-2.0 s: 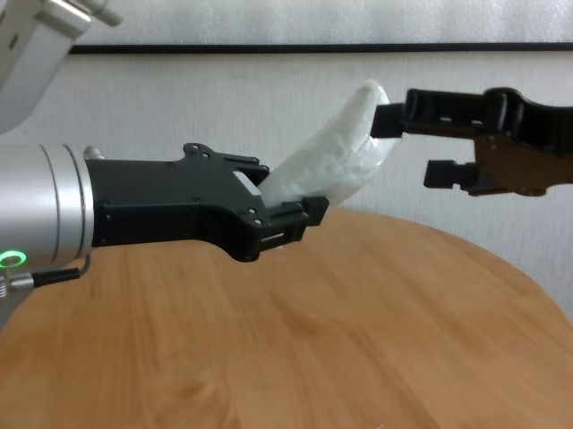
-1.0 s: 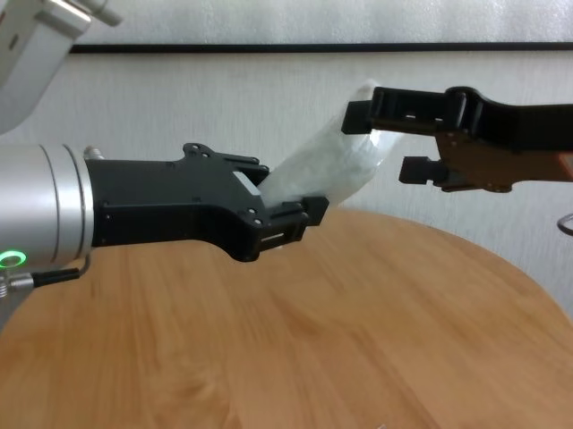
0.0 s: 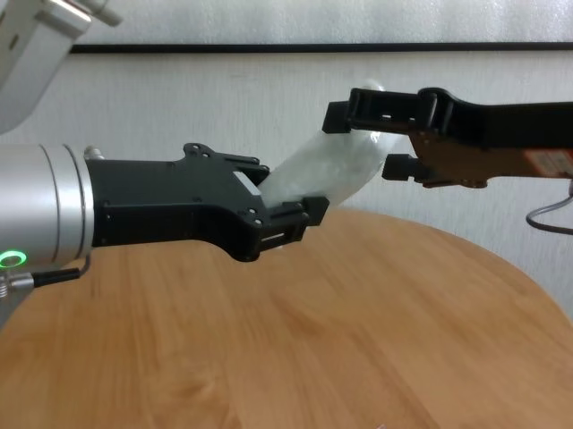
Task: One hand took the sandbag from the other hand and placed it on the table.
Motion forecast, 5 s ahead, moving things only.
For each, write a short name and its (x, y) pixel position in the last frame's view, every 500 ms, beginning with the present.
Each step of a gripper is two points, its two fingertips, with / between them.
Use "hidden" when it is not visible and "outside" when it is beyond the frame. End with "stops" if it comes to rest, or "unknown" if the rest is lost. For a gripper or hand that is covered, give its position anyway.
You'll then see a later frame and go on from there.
robot's right gripper: (326, 107)/(378, 157) (322, 103)/(376, 152) (324, 102)/(377, 148) (329, 108)/(371, 144) (335, 112)/(366, 140) stops

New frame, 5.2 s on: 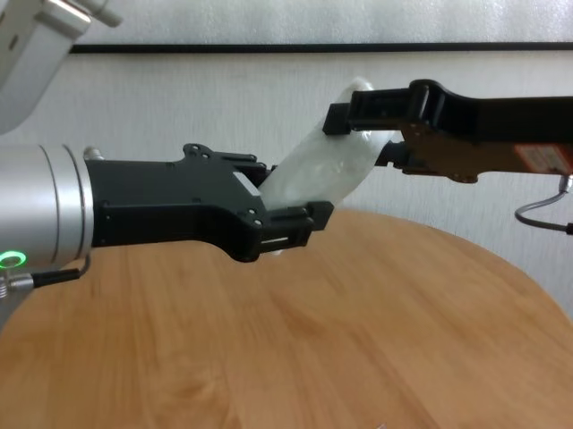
white plastic-wrapped sandbag: (321, 165) (327, 170) (345, 165) (355, 164) (359, 163) (362, 162) (368, 164) (372, 166) (375, 173) (392, 200) (424, 248)
robot's left gripper: (304, 153)/(337, 184) (295, 145)/(347, 194) (291, 141)/(350, 199) (291, 141)/(350, 199) (291, 141)/(350, 199) (283, 137)/(343, 193) (250, 123)/(314, 171) (213, 128)/(279, 169) (183, 148)/(249, 185) (176, 154)/(242, 190) (178, 153)/(243, 189)
robot's right gripper: (331, 113)/(361, 142) (338, 116)/(369, 144) (355, 114)/(386, 141) (366, 112)/(396, 139) (369, 111)/(400, 137) (373, 111)/(403, 137) (379, 112)/(409, 138) (384, 113)/(414, 139) (384, 125)/(415, 148) (395, 159)/(429, 176) (418, 204)/(453, 216)

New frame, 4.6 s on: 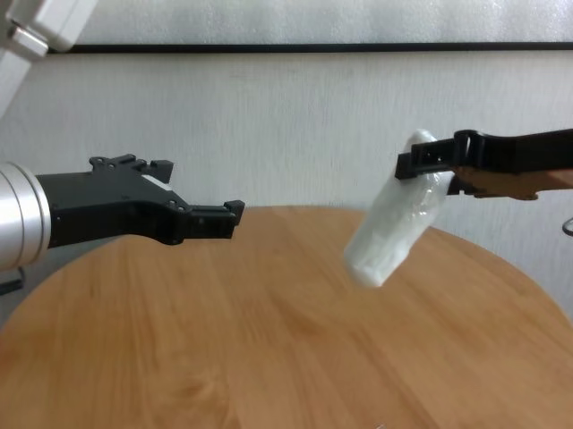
white plastic-wrapped sandbag: (399, 211) (435, 265) (461, 292) (472, 304) (473, 307) (466, 311) (458, 318) (452, 320) stops
robot's right gripper: (401, 172)/(435, 187) (426, 219)/(462, 228) (448, 251)/(486, 257) (455, 263)/(493, 268) (455, 266)/(494, 270) (450, 265)/(499, 269) (443, 263)/(507, 269) (433, 256)/(500, 261) (387, 232)/(453, 232) (331, 208)/(397, 204) (311, 199)/(377, 196)

